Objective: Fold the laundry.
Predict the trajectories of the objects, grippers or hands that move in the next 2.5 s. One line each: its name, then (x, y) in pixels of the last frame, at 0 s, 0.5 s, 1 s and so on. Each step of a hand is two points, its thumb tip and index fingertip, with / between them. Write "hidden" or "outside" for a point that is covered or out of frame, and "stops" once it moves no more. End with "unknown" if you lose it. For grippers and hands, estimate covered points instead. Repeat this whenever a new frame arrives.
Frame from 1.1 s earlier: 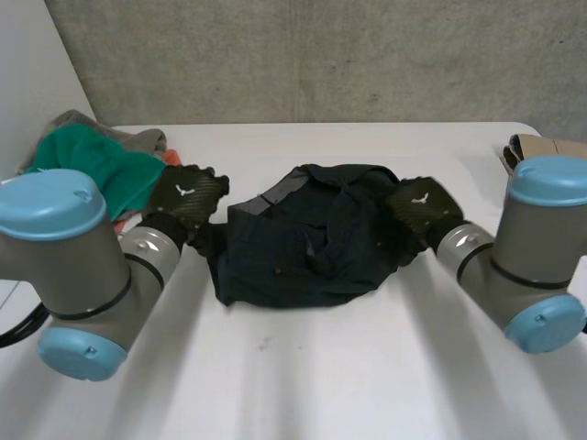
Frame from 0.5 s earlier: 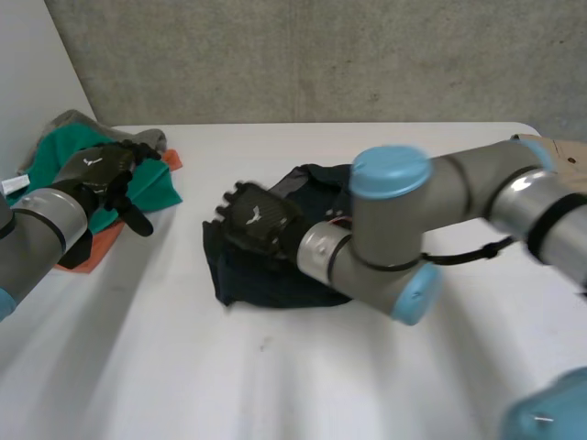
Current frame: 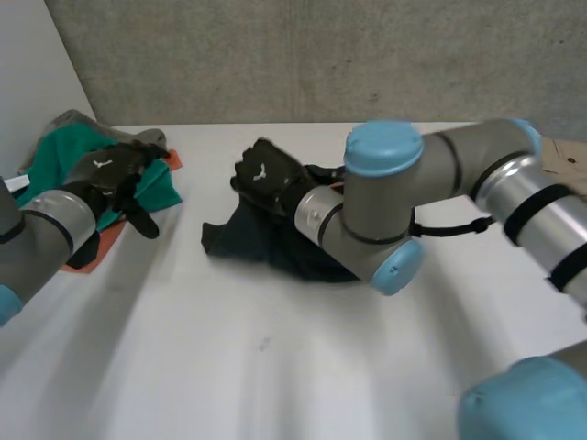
dark navy shorts: (307, 225) (316, 200) (306, 145) (280, 73) (298, 199) (310, 216)
left robot hand: (153, 234)/(168, 154) (197, 208)/(212, 167) outside outside (192, 218)/(200, 198) (189, 229)/(196, 209)
right robot hand: (248, 198)/(235, 184) (309, 144)/(297, 128) outside outside (374, 247)/(363, 226) (422, 291)/(401, 236)

